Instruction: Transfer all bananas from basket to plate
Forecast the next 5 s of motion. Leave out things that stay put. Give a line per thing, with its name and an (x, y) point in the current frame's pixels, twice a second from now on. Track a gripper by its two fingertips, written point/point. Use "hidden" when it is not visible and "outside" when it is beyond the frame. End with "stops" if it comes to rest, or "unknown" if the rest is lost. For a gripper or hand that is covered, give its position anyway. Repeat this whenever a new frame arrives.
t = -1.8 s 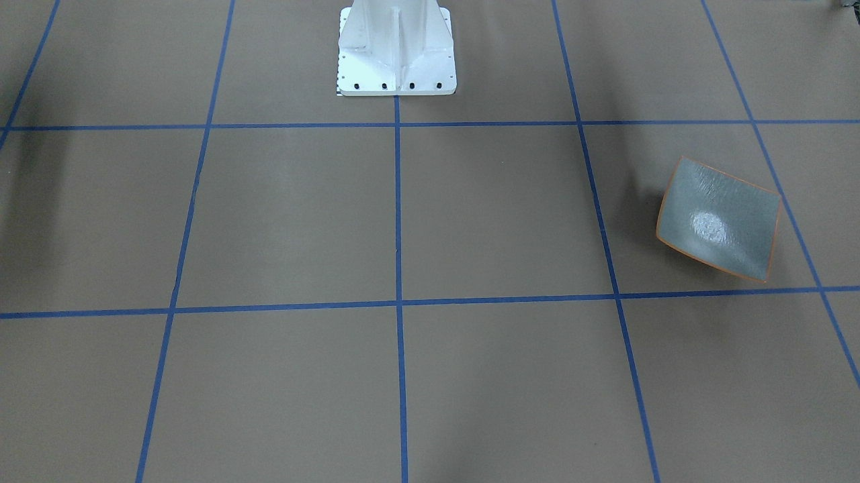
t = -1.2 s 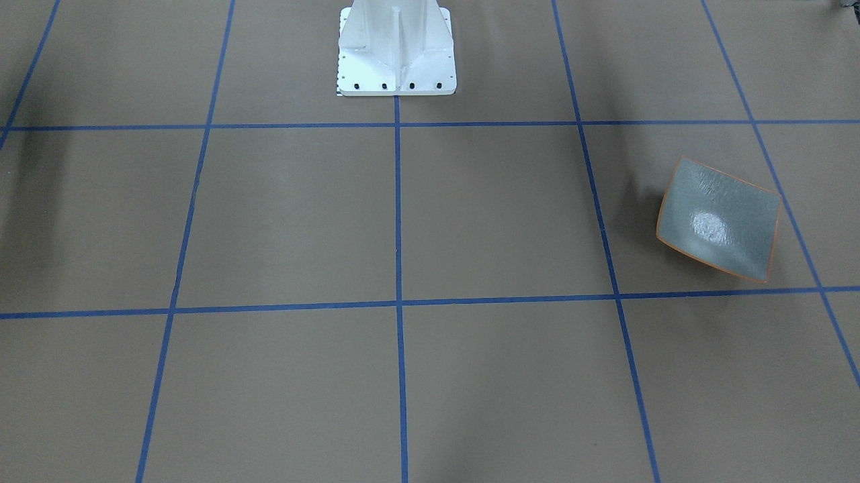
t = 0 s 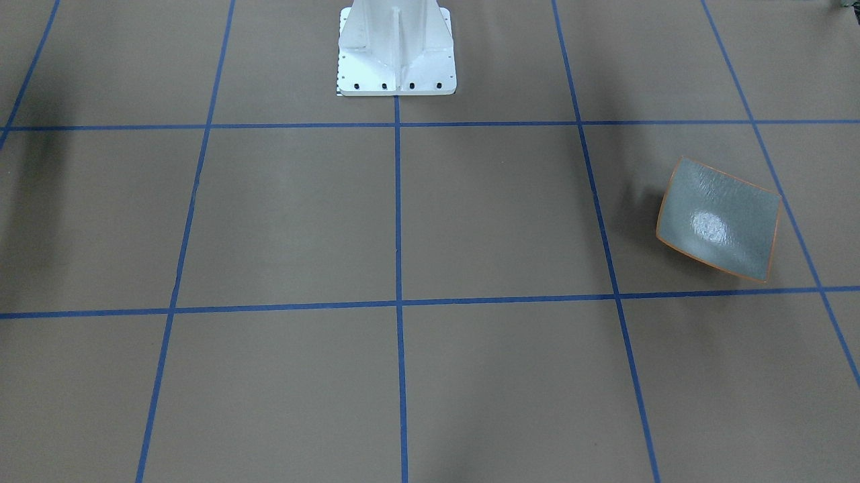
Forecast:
slender yellow banana: hidden hidden hidden hidden hidden hidden hidden hidden (274, 303) (307, 290) (369, 266)
robot's left gripper: outside outside outside outside outside outside outside outside outside (854, 238)/(798, 225) (658, 238)/(618, 238)
robot's right gripper: outside outside outside outside outside outside outside outside (186, 297)/(159, 314) (350, 268)/(323, 281) (418, 247)/(393, 258)

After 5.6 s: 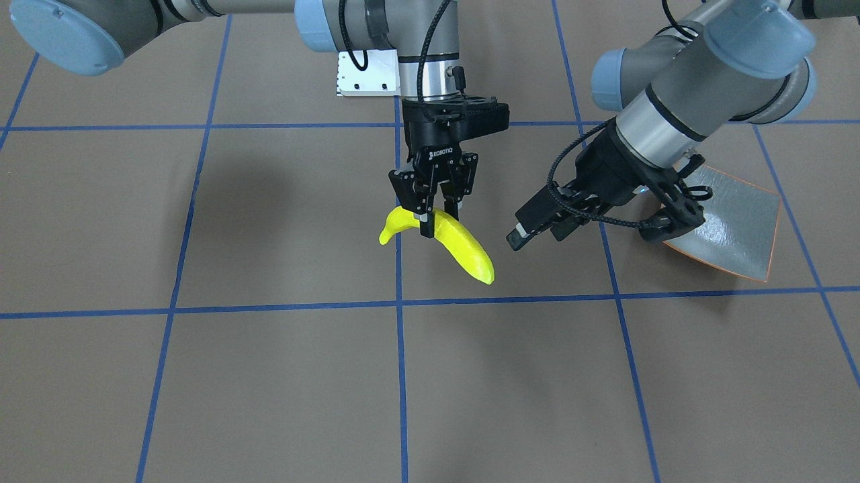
slender yellow banana: (445, 236) (467, 216) (476, 212) (484, 209) (491, 208) (504, 207) (589, 212) (646, 207) (689, 199) (709, 205) (729, 211)
robot's left gripper: (557, 236)/(517, 243) (534, 232)/(493, 238) (524, 228)/(483, 232) (515, 231)/(487, 234) (508, 233)/(491, 235) (525, 237)/(509, 239) (606, 245)/(594, 246) (689, 233)/(680, 231) (730, 227)/(722, 224) (770, 228)/(763, 227) (778, 232)/(769, 231)
robot's right gripper: (451, 230)/(429, 239) (476, 210)/(455, 219) (488, 204)/(467, 214) (491, 202)/(470, 212) (494, 192)/(470, 203) (462, 192)/(409, 216) (361, 247)/(302, 274) (222, 283)/(152, 318) (154, 293)/(77, 331) (138, 292)/(60, 332) (137, 292)/(60, 332)

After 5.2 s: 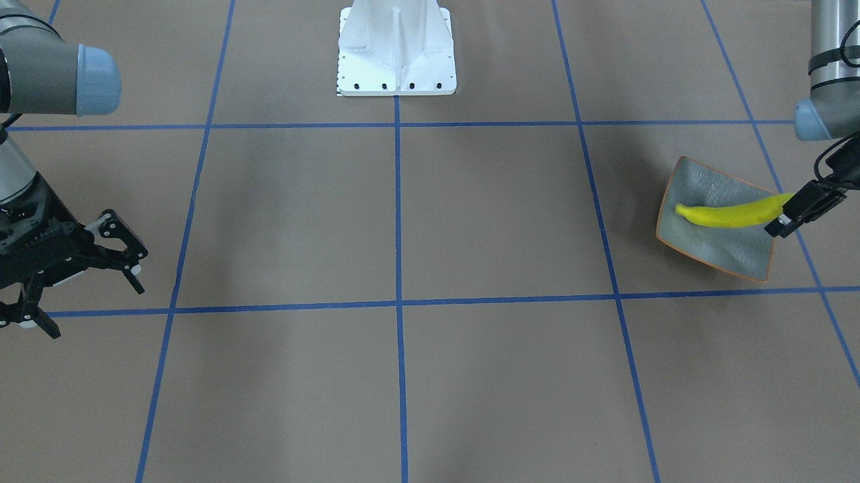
robot's left gripper: (779, 233)/(769, 232) (779, 235)/(769, 234) (802, 239)/(790, 235) (816, 240)/(797, 231) (816, 241)/(797, 232) (815, 240)/(796, 229) stops
robot's right gripper: (138, 292)/(60, 332) (130, 292)/(52, 332) (45, 291)/outside outside outside outside outside outside outside outside outside

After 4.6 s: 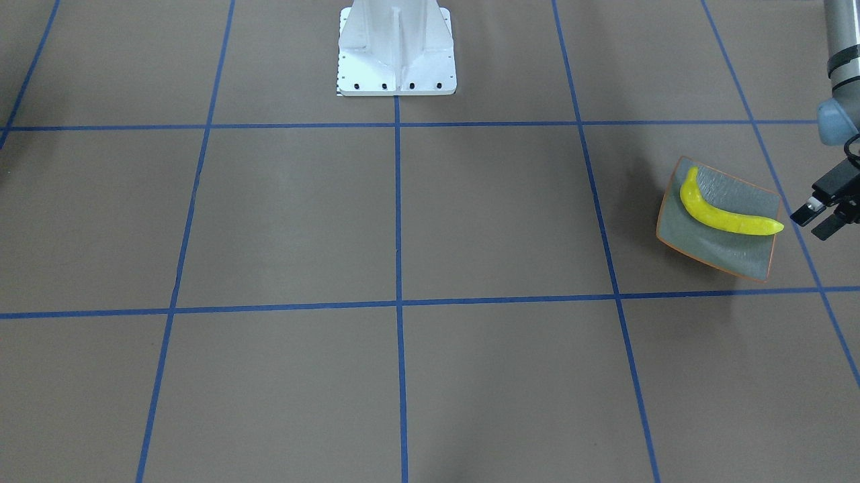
thick yellow banana: hidden hidden hidden hidden (99, 318) (326, 276) (423, 249) (490, 225) (536, 208) (544, 203) (547, 207)
robot's left gripper: (816, 236)/(796, 222) (817, 236)/(796, 223) (816, 235)/(796, 222) (815, 235)/(796, 223) (813, 237)/(793, 224) (798, 246)/(776, 229) (698, 253)/(671, 225) (593, 227)/(566, 191) (563, 202)/(537, 162) (550, 193)/(532, 165) (548, 191)/(537, 174)
robot's right gripper: outside outside outside outside (134, 338)/(105, 348) (350, 296)/(324, 304) (481, 264)/(453, 271) (537, 232)/(510, 242) (549, 221)/(522, 232) (556, 213)/(530, 225) (563, 201)/(522, 222)

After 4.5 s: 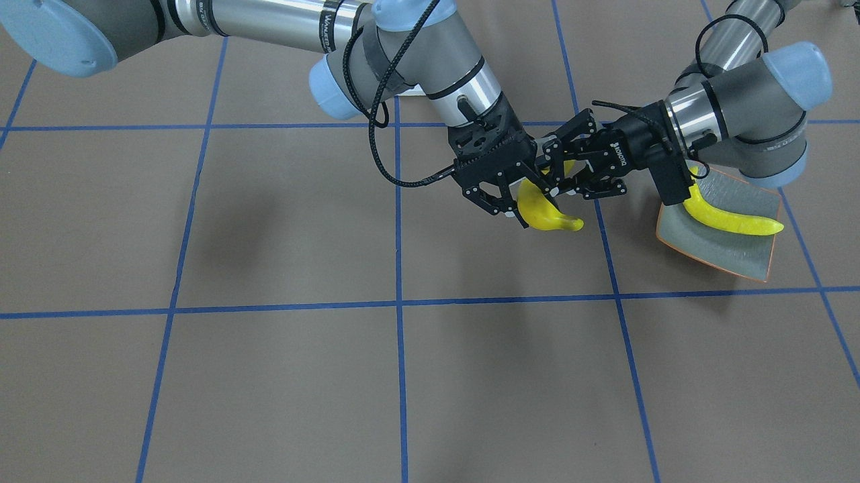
thick yellow banana: (544, 203) (547, 208) (605, 215) (670, 222) (705, 225) (725, 227) (719, 226) stops
robot's left gripper: (550, 193)/(532, 165) (548, 191)/(537, 174) (583, 201)/(572, 186) (684, 210)/(671, 195) (717, 227)/(703, 210) (727, 237)/(714, 220) (745, 249)/(718, 213) (783, 259)/(746, 219) (801, 270)/(760, 233) stops
robot's right gripper: (556, 213)/(530, 225) (563, 200)/(522, 222) (487, 207)/(432, 234) (367, 246)/(311, 266) (245, 262)/(186, 285) (156, 265)/(94, 291) (138, 265)/(75, 291) (113, 264)/(49, 291) (28, 246)/outside outside outside

